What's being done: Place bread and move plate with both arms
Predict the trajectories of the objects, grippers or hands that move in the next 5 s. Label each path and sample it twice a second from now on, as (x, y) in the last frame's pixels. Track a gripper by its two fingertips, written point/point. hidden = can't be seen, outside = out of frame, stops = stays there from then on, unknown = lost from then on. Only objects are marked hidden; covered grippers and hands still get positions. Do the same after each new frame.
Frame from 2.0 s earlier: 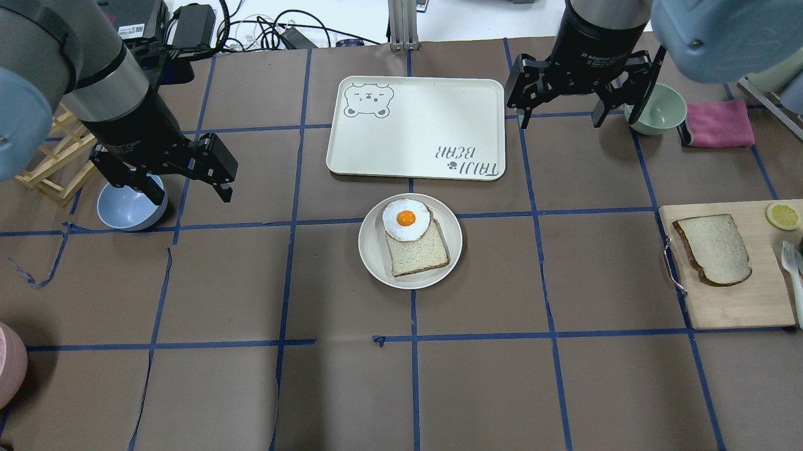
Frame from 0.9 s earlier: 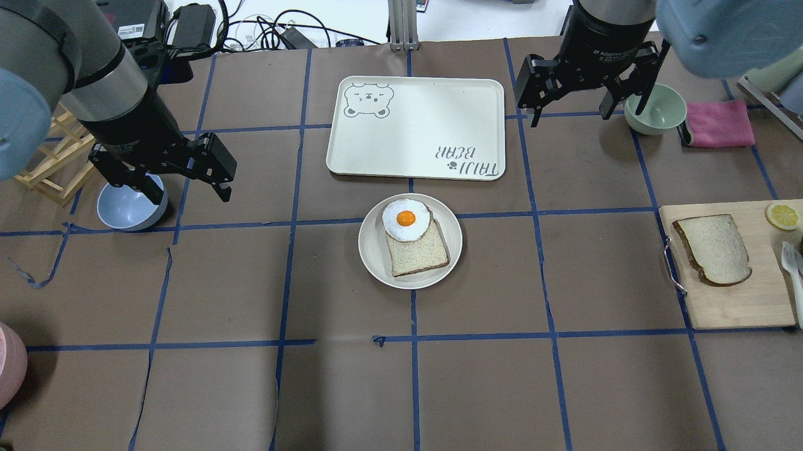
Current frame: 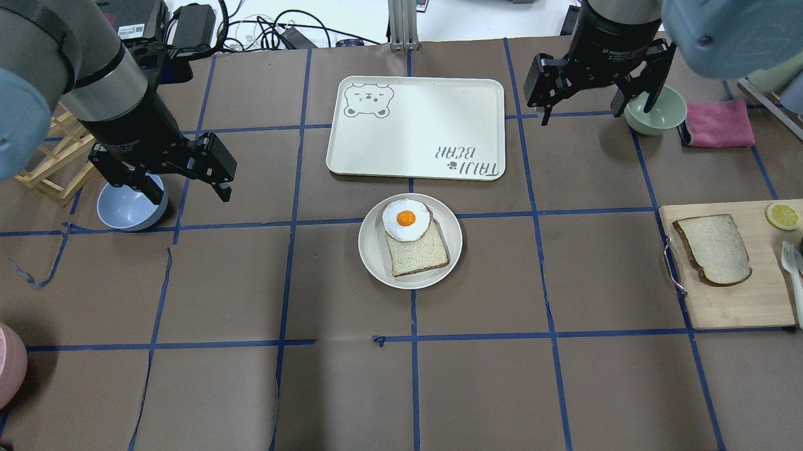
bread slice with dark crust: (713, 249) (713, 249) (713, 249) (713, 249) (713, 249) (717, 250) (722, 250) (727, 246) (724, 231) (651, 201) (519, 201)
robot's right gripper: (545, 119)/(612, 113) (583, 134)/(647, 129) (653, 178)/(710, 174) (662, 222)/(704, 215) (672, 243)/(699, 238) (685, 246)/(697, 244) (691, 248)/(694, 247) (702, 236)/(705, 235) (709, 221)/(713, 220) (656, 176)/(659, 175) (496, 175)/(499, 175)

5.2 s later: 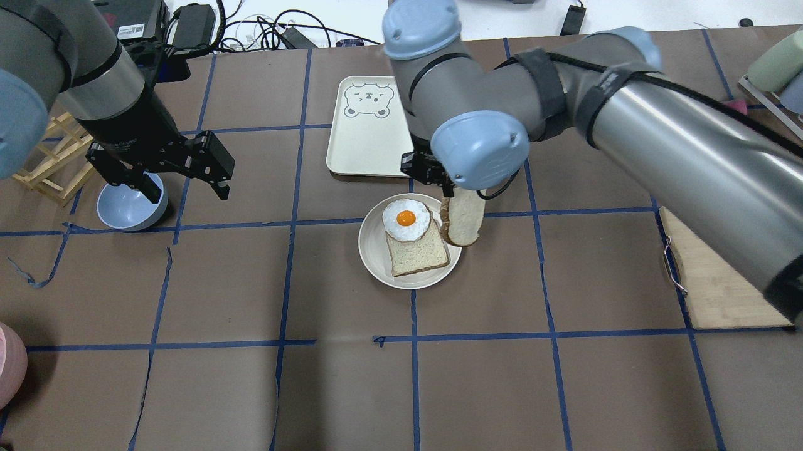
bread slice with dark crust: (462, 213) (449, 221) (436, 228) (420, 233) (410, 233) stops
robot's left gripper: (161, 199)/(224, 196) (160, 199)/(223, 195) (160, 199)/(223, 196) (160, 200)/(223, 196) (162, 200)/(224, 197) (164, 199)/(226, 195) (184, 191)/(240, 187) (234, 209)/(285, 202) (268, 212)/(314, 201) (302, 206)/(346, 198) (332, 222)/(368, 218)
robot's right gripper: (449, 190)/(452, 190) (404, 209)/(406, 209) (410, 210)/(412, 210) (409, 220)/(412, 220) (372, 214)/(416, 213) (457, 147)/(512, 145) (513, 118)/(575, 113) (544, 109)/(606, 103) (556, 104)/(618, 97) stops

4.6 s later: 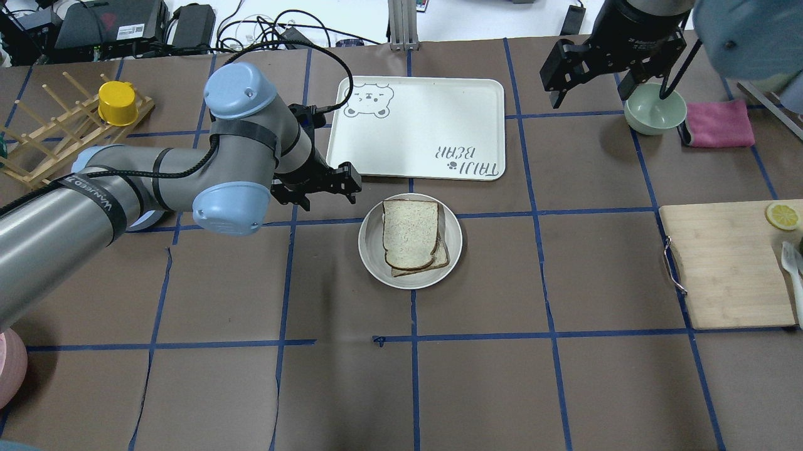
bread slice with dark crust: (410, 233) (410, 233) (410, 233) (410, 233) (413, 232) (417, 215) (417, 176) (417, 134) (421, 121) stops
round white plate: (410, 241) (410, 241) (410, 241) (410, 241) (412, 240) (416, 224) (414, 184) (410, 141) (414, 128) (420, 123) (423, 126)
square pale bread slice: (417, 244) (417, 244) (417, 244) (417, 244) (418, 242) (422, 227) (420, 189) (417, 146) (420, 133) (424, 128) (427, 129)
robot's left gripper: (309, 207)/(351, 200) (334, 224)/(369, 221) (338, 239)/(369, 239) (344, 241)/(365, 241) (356, 240)/(358, 240) (364, 222)/(366, 222) (356, 187)/(358, 186) (357, 137)/(359, 137) (364, 123)/(366, 123) (370, 118)/(373, 117) (355, 102)/(377, 100)

